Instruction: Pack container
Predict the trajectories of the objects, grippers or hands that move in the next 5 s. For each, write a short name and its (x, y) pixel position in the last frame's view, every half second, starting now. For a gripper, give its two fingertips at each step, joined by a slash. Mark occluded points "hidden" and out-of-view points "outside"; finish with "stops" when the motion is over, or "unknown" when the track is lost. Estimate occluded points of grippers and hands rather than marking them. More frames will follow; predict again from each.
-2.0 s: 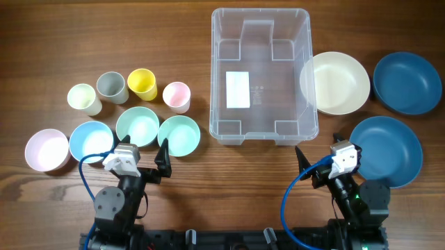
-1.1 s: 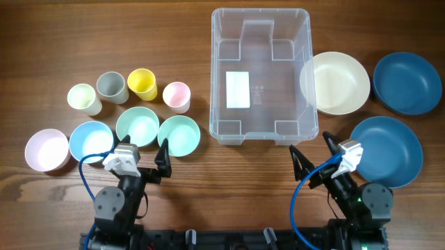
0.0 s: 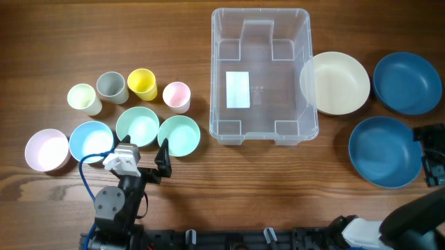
clear plastic bin: (263, 76) (263, 76) (263, 76) (263, 76) (263, 76) (263, 76) (261, 76) (261, 74) (262, 60) stops
large dark blue bowl: (385, 151) (384, 144) (352, 79) (311, 54) (263, 56) (254, 70) (253, 73) (256, 62) (257, 49) stops
large dark blue bowl: (407, 83) (407, 83) (407, 83) (407, 83) (407, 83) (407, 83) (407, 83) (407, 83) (407, 83) (407, 83) (415, 71)
robot's right gripper: (416, 143)/(428, 179) (385, 175)/(387, 181) (407, 138)/(407, 139) (287, 44)/(287, 44) (279, 39)/(286, 41) (307, 40)/(320, 45) (251, 114)/(252, 114) (246, 99)/(249, 99) (268, 59)/(291, 58) (411, 93)/(420, 116) (407, 117)/(408, 122)

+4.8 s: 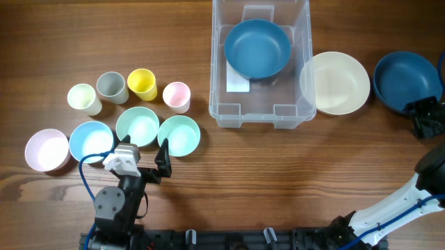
clear plastic bin: (262, 60) (256, 60) (255, 60) (255, 60) (255, 60) (254, 60) (253, 60) (252, 59) (252, 59) (252, 59) (277, 52)
large dark blue bowl: (257, 49) (255, 49) (254, 49) (252, 49) (251, 49) (250, 49) (249, 49) (248, 49) (248, 49) (248, 49) (271, 41)
large dark blue bowl: (407, 83) (427, 54) (289, 27) (251, 38) (250, 47) (250, 47) (249, 47) (248, 47) (248, 47) (248, 47) (271, 39)
large cream bowl: (335, 83) (329, 84) (328, 85) (328, 85) (328, 85) (327, 80) (305, 49) (270, 29) (247, 45) (247, 45) (272, 37)
robot's right gripper: (405, 112)/(411, 127) (436, 99)/(436, 99) (292, 27)/(292, 27) (273, 28)/(287, 36) (361, 66)/(382, 83) (349, 98)/(350, 99) (381, 49)/(381, 49) (290, 31)/(290, 31) (281, 60)/(282, 61) (295, 92)/(308, 96) (323, 105)/(326, 105)

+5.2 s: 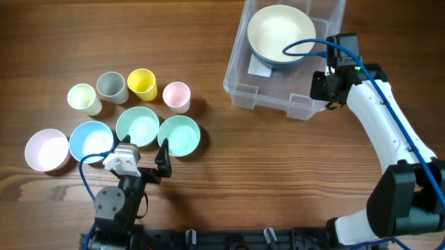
clear plastic bin: (286, 49) (277, 63) (273, 68) stops
large dark blue bowl: (281, 38) (267, 54) (261, 60) stops
large dark blue bowl: (281, 36) (267, 52) (261, 58) stops
large cream bowl: (282, 34) (268, 50) (261, 56) stops
robot's left gripper: (130, 136)/(165, 139) (130, 136)/(165, 139) (130, 136)/(165, 139) (130, 136)/(165, 139) (130, 136)/(165, 139) (130, 136)/(165, 139) (131, 139)/(163, 138) (82, 104)/(116, 82) (33, 179)/(34, 141) (47, 175)/(48, 155) (41, 174)/(42, 166)
robot's right gripper: (324, 90)/(326, 90) (320, 108)/(322, 108) (322, 101)/(326, 101) (362, 56)/(403, 70) (406, 79)/(425, 112) (404, 81)/(423, 114) stops

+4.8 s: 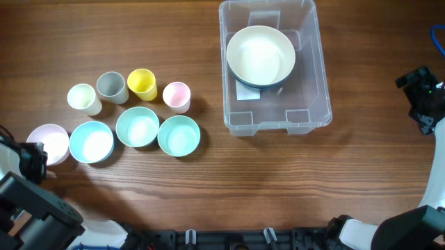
small pink bowl: (48, 145) (46, 149) (20, 97) (211, 85) (294, 86) (293, 98) (290, 104) stops
small light blue bowl: (92, 142) (92, 142) (92, 142) (92, 142) (92, 142) (92, 142) (92, 142) (92, 142) (92, 147) (132, 72) (219, 76)
robot's left gripper: (43, 172)/(44, 166) (47, 171)/(47, 171) (20, 121)/(20, 121) (259, 68)/(259, 68) (281, 80)/(282, 80) (281, 81)/(287, 83) (161, 76)/(192, 67) (68, 169)/(78, 139) (87, 167)/(87, 167) (87, 90)/(87, 90) (264, 88)/(264, 88)

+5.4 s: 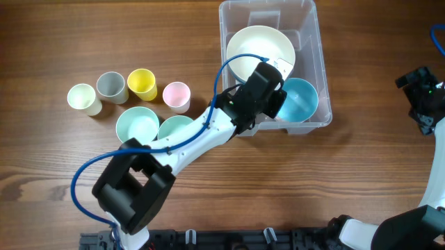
small mint green bowl: (138, 127) (138, 127) (138, 127) (138, 127) (175, 120) (238, 107) (289, 98) (291, 103) stops
small mint green bowl: (179, 136) (179, 136) (179, 136) (179, 136) (180, 136) (183, 137) (186, 138) (186, 138) (186, 138) (186, 138) (210, 110)
robot's left gripper: (278, 87)/(278, 88) (220, 66)/(252, 70) (104, 119)/(132, 99) (123, 143)/(131, 136) (125, 149)/(125, 149) (204, 55)/(204, 55) (272, 94)/(272, 94) (214, 79)/(240, 79) (149, 123)/(167, 116) (164, 140)/(167, 139) (166, 143)/(166, 143)

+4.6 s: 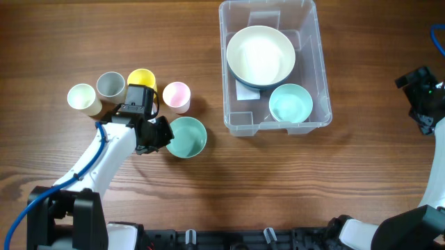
small mint green bowl: (186, 138) (216, 103) (246, 68) (284, 89) (291, 102) (291, 102) (291, 102) (291, 102) (291, 102) (293, 101) (295, 101)
pale cream cup: (84, 99) (84, 99) (84, 99) (84, 99) (84, 99) (84, 99) (83, 102) (118, 86) (213, 88) (259, 99) (259, 101)
robot's left gripper: (163, 141)/(168, 139) (167, 150)/(167, 150) (197, 68)/(197, 68) (270, 96)/(271, 96) (221, 74)/(247, 70) (66, 110)/(87, 84) (68, 119)/(77, 108) (71, 113)/(71, 113) (237, 82)/(237, 82) (250, 91)/(251, 91) (245, 89)/(250, 91)

